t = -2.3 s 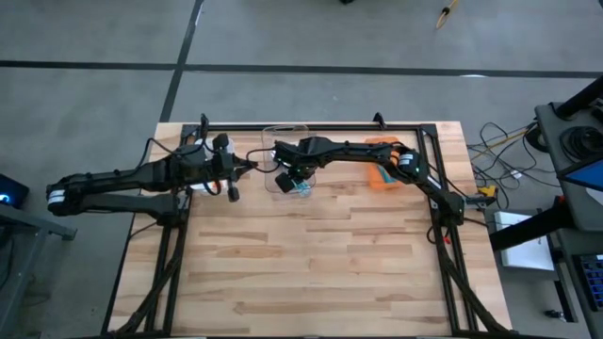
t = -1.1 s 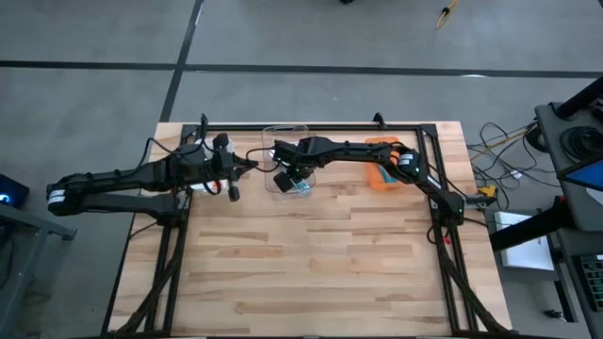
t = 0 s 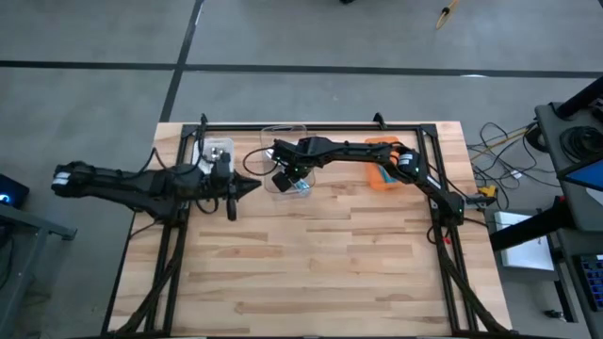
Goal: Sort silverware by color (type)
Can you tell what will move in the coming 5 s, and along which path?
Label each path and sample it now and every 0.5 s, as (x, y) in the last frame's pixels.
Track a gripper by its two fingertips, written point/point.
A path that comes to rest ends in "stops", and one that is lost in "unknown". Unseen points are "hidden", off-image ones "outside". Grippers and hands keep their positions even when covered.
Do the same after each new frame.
robot's left gripper: (261, 181)/(261, 181) (257, 198)/(257, 199) (256, 195)/(256, 195) (250, 178)/(250, 178) (249, 166)/(249, 166) (245, 143)/(245, 143) (225, 150)/(225, 150) (217, 155)/(217, 155) (217, 160)/(217, 160) (215, 155)/(215, 155) (212, 148)/(212, 148)
robot's right gripper: (292, 176)/(293, 175) (291, 176)/(294, 174) (288, 175)/(293, 171) (295, 173)/(298, 168) (317, 169)/(319, 164) (324, 155)/(326, 150) (329, 132)/(332, 127) (331, 130)/(334, 125) (335, 125)/(338, 120) (351, 135)/(355, 131) (378, 150)/(378, 150)

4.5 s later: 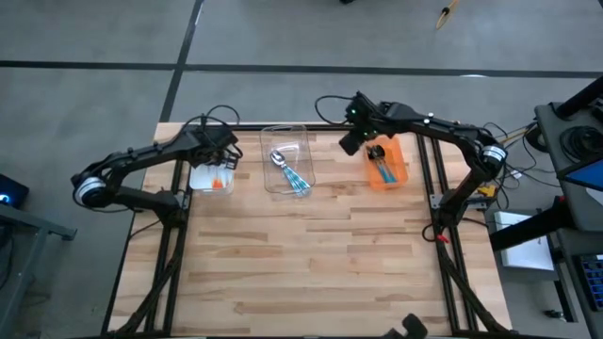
robot's left gripper: (215, 155)/(215, 155) (212, 148)/(212, 148) (211, 141)/(211, 141) (212, 140)/(212, 140) (212, 140)/(212, 140) (212, 140)/(212, 140) (212, 140)/(212, 140) (212, 140)/(212, 140) (215, 140)/(215, 140) (227, 141)/(227, 141) (235, 148)/(235, 148)
robot's right gripper: (351, 135)/(355, 131) (378, 150)/(378, 150) (379, 152)/(379, 152) (378, 153)/(378, 153) (377, 154)/(377, 154) (381, 153)/(381, 153) (381, 158)/(381, 158) (379, 160)/(381, 159) (380, 154)/(382, 154) (385, 184)/(385, 184) (393, 190)/(393, 190)

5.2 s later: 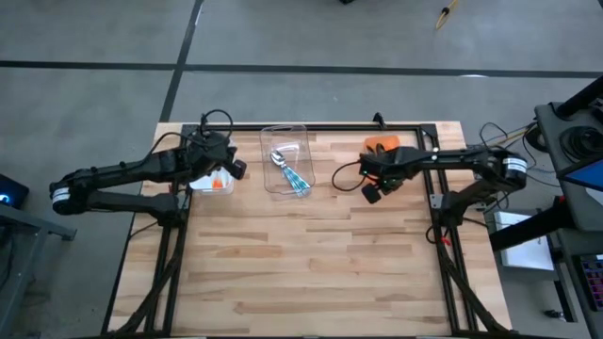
robot's left gripper: (236, 148)/(236, 148) (237, 147)/(237, 147) (246, 167)/(246, 167) (238, 184)/(238, 184) (224, 177)/(224, 177) (235, 192)/(235, 192) (239, 196)/(239, 196) stops
robot's right gripper: (386, 188)/(386, 188) (373, 182)/(373, 182) (349, 185)/(349, 185) (339, 193)/(339, 193) (334, 192)/(334, 192) (341, 196)/(341, 196) (355, 199)/(355, 199) (356, 194)/(356, 194) (363, 193)/(363, 193) (372, 194)/(372, 194) (378, 196)/(378, 196)

